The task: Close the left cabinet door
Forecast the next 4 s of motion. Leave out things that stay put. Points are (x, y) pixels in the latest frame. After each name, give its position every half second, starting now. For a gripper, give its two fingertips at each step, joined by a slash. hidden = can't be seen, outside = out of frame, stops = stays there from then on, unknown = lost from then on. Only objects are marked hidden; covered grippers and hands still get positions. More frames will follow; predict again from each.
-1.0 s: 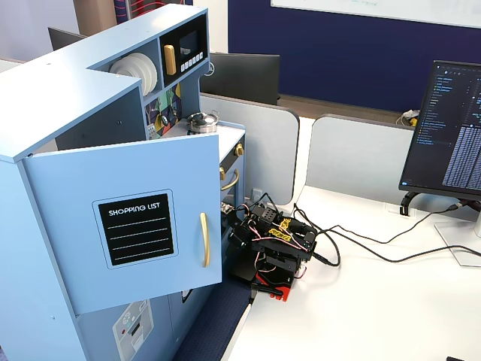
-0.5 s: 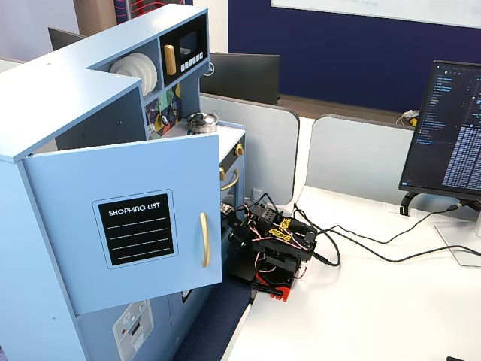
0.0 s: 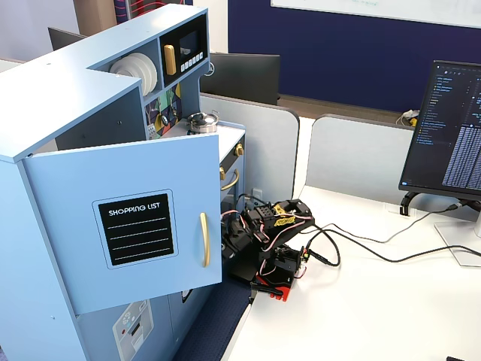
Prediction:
light blue cabinet door with shopping list panel: (133, 221) (133, 221) (133, 221) (132, 219) (124, 210) (106, 197) (98, 194) stops
black robot gripper: (197, 257)/(204, 266) (232, 303)/(243, 309) (231, 310)/(242, 317) (223, 313)/(233, 322) (183, 292)/(189, 301) (141, 242)/(146, 253) (147, 236)/(151, 245) (183, 228)/(186, 235) (210, 214)/(211, 218)

